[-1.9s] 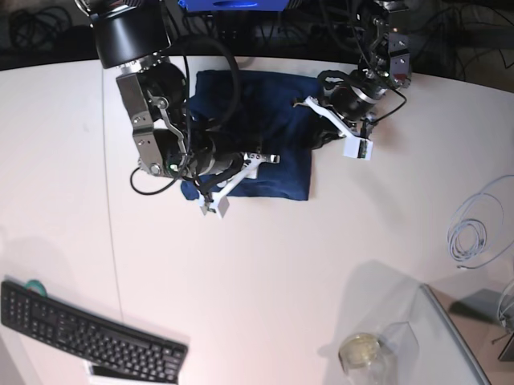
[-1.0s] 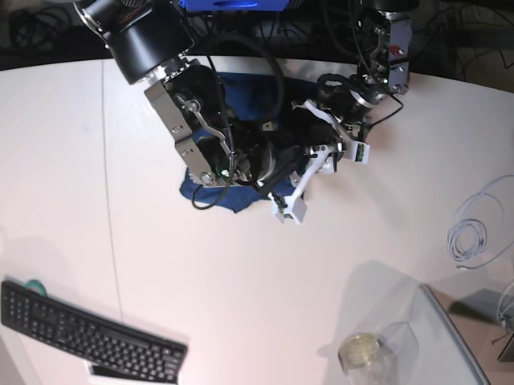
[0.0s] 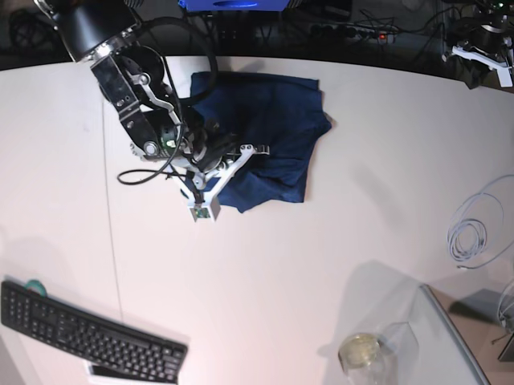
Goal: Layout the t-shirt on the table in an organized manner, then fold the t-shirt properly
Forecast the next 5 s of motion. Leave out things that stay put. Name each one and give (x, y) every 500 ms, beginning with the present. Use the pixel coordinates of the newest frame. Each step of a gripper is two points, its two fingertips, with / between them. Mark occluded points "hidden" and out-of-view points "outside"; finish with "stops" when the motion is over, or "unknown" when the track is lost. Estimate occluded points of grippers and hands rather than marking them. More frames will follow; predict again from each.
robot's left gripper: (469, 86)/(469, 86) (448, 96)/(448, 96) (370, 115)/(369, 115) (340, 133)/(317, 131) (325, 132)/(325, 132) (328, 120)/(328, 120) (342, 109)/(342, 109) (336, 109)/(335, 109) (341, 104)/(335, 103) stops
robot's right gripper: (231, 175)/(230, 175) (310, 203)/(309, 204) (228, 160)/(227, 160) (200, 149)/(199, 150) (196, 145)/(195, 145) (191, 140)/(190, 140) (191, 137)/(189, 137) (191, 138)/(190, 139) (217, 110)/(216, 110) (208, 90)/(207, 91) (218, 100)/(217, 101)

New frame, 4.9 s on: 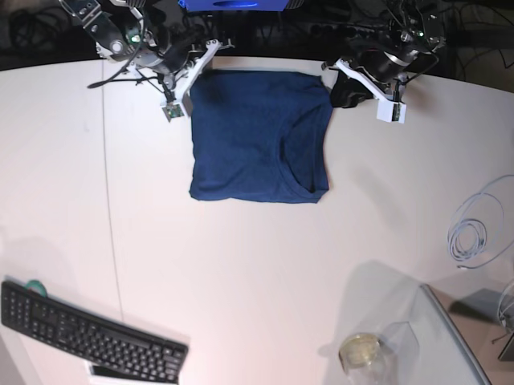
navy blue t-shirt: (259, 136) (256, 131) (254, 128) (254, 128) (254, 128) (254, 128) (254, 128) (254, 128) (254, 128) (252, 131) (249, 136)
robot's left gripper: (339, 104)/(333, 103) (339, 105)/(333, 104) (340, 105)/(333, 104) (345, 94)/(338, 93) (371, 112)/(339, 103) (355, 158)/(327, 154) (352, 153)/(329, 152) (335, 144)/(304, 141) (305, 143)/(276, 141) (289, 143)/(287, 143) (276, 150)/(274, 146)
robot's right gripper: (203, 81)/(202, 81) (207, 107)/(206, 107) (198, 92)/(197, 92) (203, 108)/(202, 108) (195, 136)/(194, 136) (188, 140)/(186, 140) (184, 142)/(183, 142) (182, 140)/(180, 141) (182, 140)/(180, 140) (147, 153)/(145, 153) (132, 159)/(131, 159)

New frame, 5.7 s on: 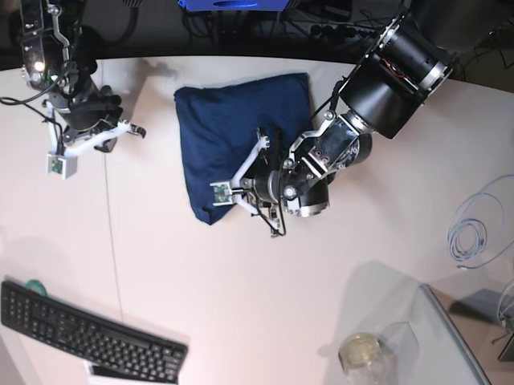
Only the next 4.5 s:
navy blue t-shirt: (245, 143) (239, 143) (233, 143) (230, 146) (229, 150) stops
robot's left gripper: (247, 181)/(247, 177) (234, 179)/(233, 175) (223, 177)/(223, 172) (222, 178)/(222, 174) (216, 211)/(216, 185) (214, 243)/(215, 214) (361, 200)/(361, 200) (384, 41)/(384, 41) outside outside
robot's right gripper: (107, 154)/(106, 154) (105, 151)/(104, 150) (105, 151)/(104, 150) (105, 151)/(104, 151) (105, 152)/(104, 151) (106, 151)/(104, 151) (75, 142)/(74, 141) (93, 35)/(91, 36) outside outside

